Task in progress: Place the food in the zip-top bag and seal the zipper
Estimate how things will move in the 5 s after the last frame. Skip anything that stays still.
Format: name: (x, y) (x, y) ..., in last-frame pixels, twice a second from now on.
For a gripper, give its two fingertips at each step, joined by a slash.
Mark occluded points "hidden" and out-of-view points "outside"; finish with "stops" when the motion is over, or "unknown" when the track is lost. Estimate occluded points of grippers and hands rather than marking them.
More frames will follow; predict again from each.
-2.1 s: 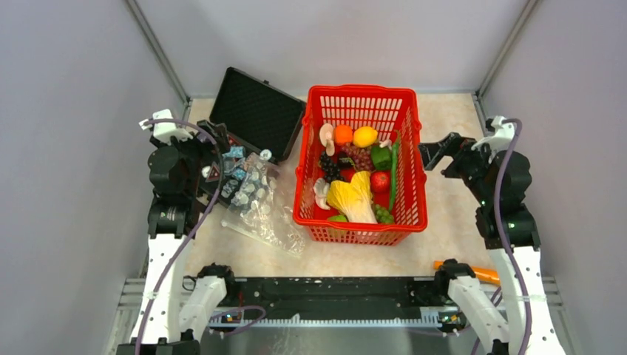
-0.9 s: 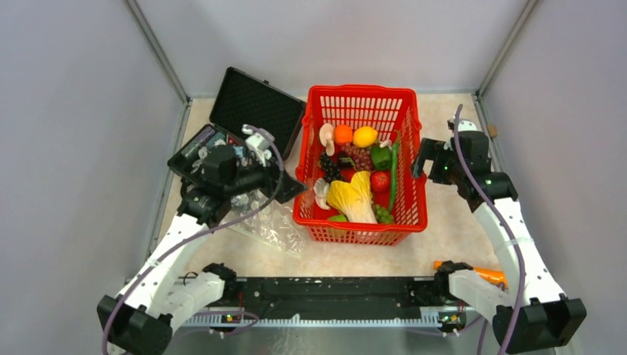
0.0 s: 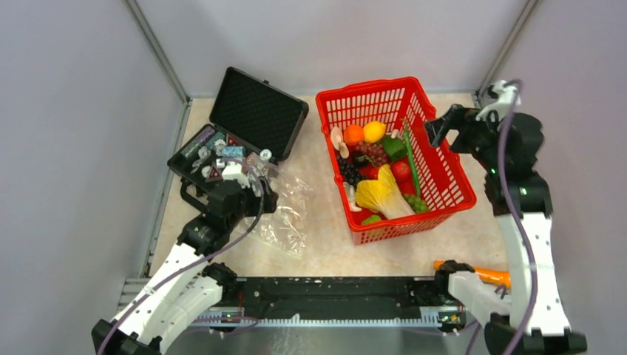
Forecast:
clear zip-top bag with white dots: (270, 210) (270, 210) (270, 210) (276, 213) (277, 191) (271, 164) (243, 158) (242, 158) (236, 165) stops
robot's left gripper: (250, 197)/(276, 195) (239, 178)/(266, 174) (250, 166)/(274, 167) (263, 176)/(269, 176) (264, 158)/(264, 158) (243, 145)/(243, 145) (222, 142)/(222, 142) (205, 140)/(205, 140) (206, 148)/(206, 148) (206, 149)/(206, 149) (198, 157)/(214, 146)
robot's right gripper: (426, 123)/(456, 124) (405, 157)/(421, 146) (402, 163)/(418, 153) (399, 166)/(414, 158) (395, 170)/(409, 159) (327, 187)/(345, 169) (277, 197)/(296, 178) (274, 182)/(296, 167) (263, 178)/(282, 165) (259, 178)/(270, 169) (270, 173)/(271, 173)

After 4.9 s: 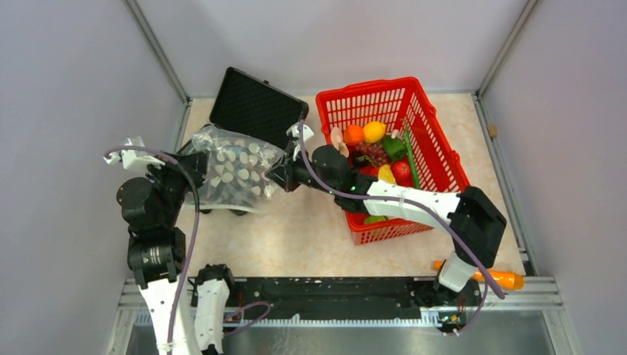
clear zip-top bag with white dots: (235, 169) (253, 164) (264, 180) (266, 192) (254, 185) (252, 174) (269, 161) (273, 159) stops
robot's left gripper: (206, 149)/(206, 149) (193, 164)/(221, 154) (219, 155)/(246, 166) (247, 164)/(267, 183) (264, 174)/(266, 177) (256, 166)/(256, 166) (250, 151)/(250, 151) stops
robot's right gripper: (266, 173)/(266, 173) (277, 159)/(277, 159) (295, 181)/(295, 181) (296, 180)/(296, 179) (294, 180)/(294, 180) (296, 183)/(311, 159) (323, 165)/(342, 148) (322, 169)/(330, 157) (320, 163)/(327, 154) (323, 158)/(329, 149) (322, 157)/(322, 157)

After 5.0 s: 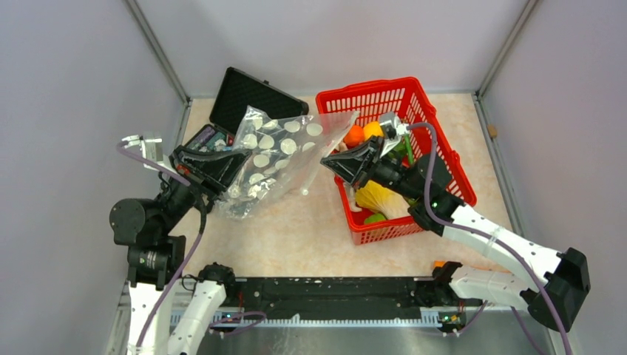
clear zip-top bag with white dots: (277, 158) (277, 158) (277, 156) (292, 164) (303, 171) (303, 171) (303, 171) (303, 170) (302, 169) (301, 167) (300, 163)
robot's left gripper: (249, 147)/(249, 147) (250, 148)/(250, 148) (242, 144)/(242, 144) (225, 158)/(250, 153) (240, 165)/(263, 170) (269, 181)/(285, 192) (285, 180)/(300, 190) (285, 178)/(297, 183) (286, 174)/(299, 179) (292, 174)/(299, 176) (289, 173)/(289, 173)
robot's right gripper: (322, 157)/(322, 157) (322, 156)/(324, 152) (322, 158)/(322, 157) (313, 169)/(313, 169) (302, 166)/(302, 166) (301, 165)/(302, 165) (302, 165)/(302, 165) (302, 164)/(303, 164) (303, 163)/(303, 163) (302, 163)/(303, 163) (299, 163)/(308, 163)

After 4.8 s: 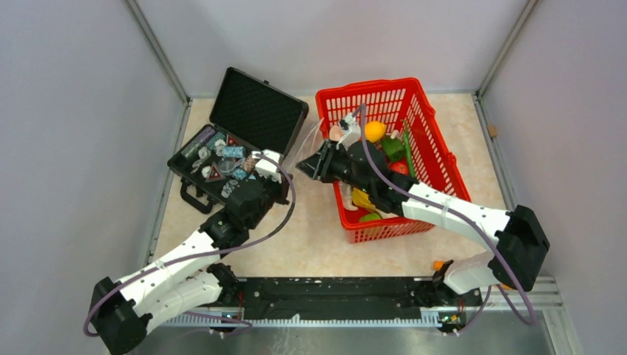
clear zip-top bag with white dots: (301, 165) (300, 158) (298, 165) (285, 166) (283, 168) (285, 171) (289, 180) (292, 183) stops
robot's left gripper: (292, 175)/(292, 175) (286, 167)/(286, 167) (283, 174)/(283, 174) (264, 169)/(264, 169) (265, 168)/(265, 168) (267, 176)/(267, 176) (276, 186)/(276, 186) (281, 191)/(281, 191) stops
robot's right gripper: (298, 164)/(304, 164) (306, 163)/(316, 162) (295, 163)/(306, 162) (302, 171)/(303, 171) (301, 179)/(305, 177) (307, 180)/(324, 170) (376, 147)/(397, 147) (362, 144)/(382, 142) (349, 133)/(367, 129) (350, 132)/(363, 129) (356, 128)/(367, 126)

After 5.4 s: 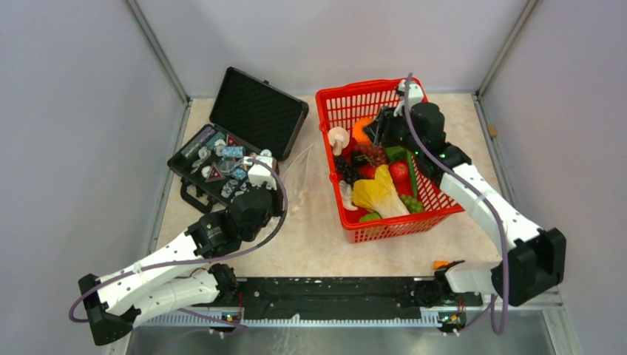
clear zip-top bag with white dots: (295, 183) (295, 183) (295, 185) (294, 187) (291, 189) (289, 191) stops
orange fruit: (363, 130) (332, 152) (302, 177) (298, 179) (292, 196) (283, 215) stops
robot's right gripper: (366, 127)/(377, 126) (325, 160)/(332, 153) (301, 178)/(310, 172) (297, 179)/(307, 172) (294, 183)/(311, 170) (319, 161)/(339, 149) (377, 120)/(401, 121) (368, 123)/(390, 126) (369, 122)/(390, 129) (368, 124)/(383, 128) (368, 120)/(384, 125)

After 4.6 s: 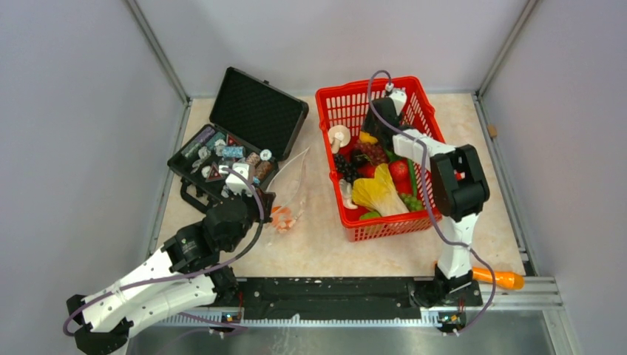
yellow lemon: (370, 133) (370, 129) (373, 127) (349, 145) (316, 166) (302, 173) (302, 176) (293, 201) stops
robot's right gripper: (368, 125)/(383, 130) (369, 117)/(384, 122) (375, 114)/(391, 118) (339, 135)/(354, 129) (306, 159)/(320, 148) (291, 168)/(307, 157) (291, 174)/(307, 160) (289, 179)/(307, 162) (302, 163)/(323, 148) (342, 130)/(367, 126) (377, 136)/(401, 137)

